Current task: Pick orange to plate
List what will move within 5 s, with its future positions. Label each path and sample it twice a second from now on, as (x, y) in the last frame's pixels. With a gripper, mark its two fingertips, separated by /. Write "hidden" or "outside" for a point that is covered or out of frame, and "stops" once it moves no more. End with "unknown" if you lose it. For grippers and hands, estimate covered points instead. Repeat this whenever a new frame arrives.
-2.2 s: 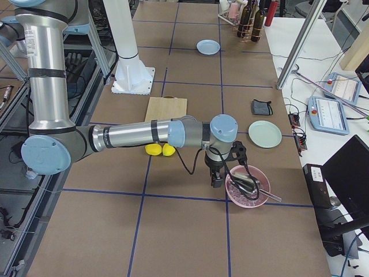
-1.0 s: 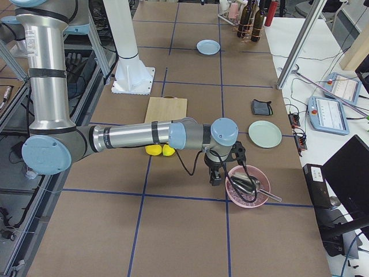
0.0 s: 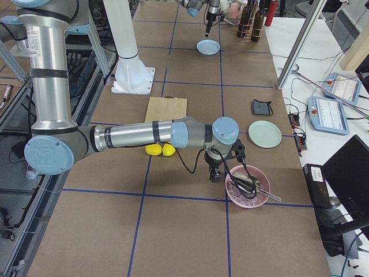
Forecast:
light blue plate: (208, 47) (208, 47) (207, 48) (206, 48) (206, 53) (208, 66) (209, 79) (209, 81) stops
robot's left gripper: (208, 32)/(206, 36) (207, 37)/(205, 41) (207, 39)/(205, 42) (206, 41)/(205, 43) (209, 43)/(209, 43) (210, 56)/(210, 56) (207, 72)/(207, 72) (206, 74)/(207, 75) (205, 66)/(206, 69) stops
robot's right gripper: (207, 159)/(212, 178) (207, 158)/(211, 177) (207, 158)/(212, 177) (207, 157)/(212, 176) (208, 154)/(213, 173) (208, 152)/(214, 170) (207, 152)/(213, 170) (208, 149)/(214, 167) (212, 134)/(216, 149) (218, 121)/(222, 135) (219, 122)/(221, 133)

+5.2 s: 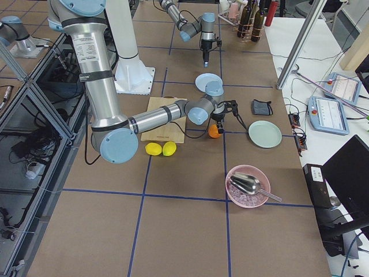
orange fruit: (215, 131) (215, 131) (215, 131) (215, 131) (215, 126) (214, 116) (210, 93) (208, 81) stops
robot's left gripper: (204, 65)/(205, 68) (204, 64)/(205, 68) (204, 64)/(205, 67) (204, 64)/(205, 67) (204, 64)/(205, 67) (204, 62)/(205, 64) (204, 57)/(205, 59) stops
robot's right gripper: (219, 123)/(220, 133) (217, 122)/(220, 134) (215, 122)/(218, 135) (214, 126)/(216, 138) (214, 126)/(216, 136) (216, 110)/(217, 121) (211, 84)/(209, 94) (209, 78)/(206, 87) stops

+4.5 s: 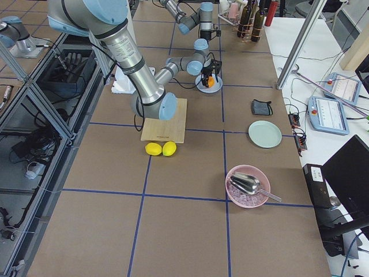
robot's left gripper: (204, 57)/(205, 59) (204, 57)/(205, 59) (204, 57)/(205, 59) (204, 55)/(204, 57) (205, 49)/(205, 52) (208, 33)/(204, 36) (210, 9)/(205, 13) outside stops
robot's right gripper: (210, 79)/(207, 87) (211, 78)/(208, 86) (211, 76)/(208, 86) (212, 71)/(208, 81) (215, 85)/(212, 98) (218, 124)/(219, 139) (211, 153)/(216, 171) (203, 161)/(207, 181) (199, 165)/(202, 185) (198, 165)/(202, 185) (200, 167)/(205, 187)

